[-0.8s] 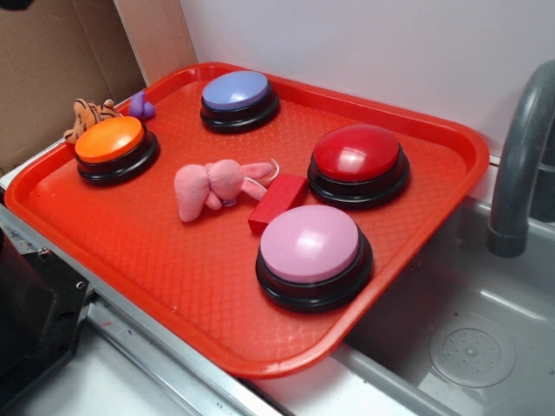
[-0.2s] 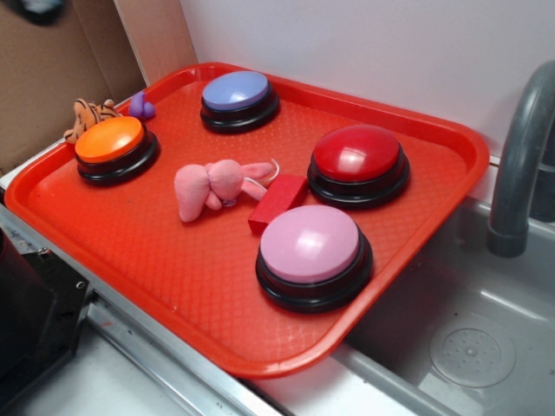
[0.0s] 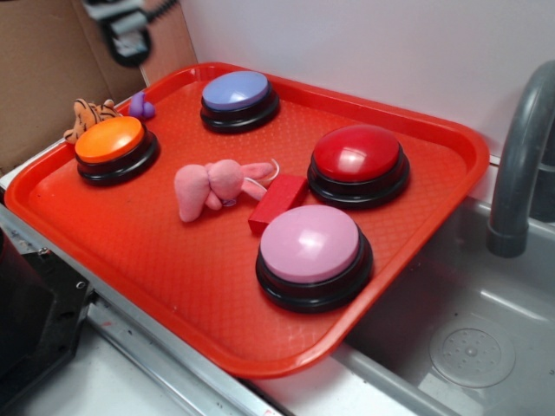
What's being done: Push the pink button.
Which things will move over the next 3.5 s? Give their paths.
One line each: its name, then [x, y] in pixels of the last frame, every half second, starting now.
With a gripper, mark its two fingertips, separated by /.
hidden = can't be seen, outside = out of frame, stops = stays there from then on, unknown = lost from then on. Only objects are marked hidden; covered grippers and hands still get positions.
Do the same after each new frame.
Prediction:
robot's right gripper: [122, 37]/[144, 64] [279, 103]/[270, 145] [335, 170]/[313, 220] [326, 202]/[304, 260] [331, 214]/[309, 270] [310, 200]/[287, 256] [289, 161]/[260, 218] [273, 140]/[243, 196]

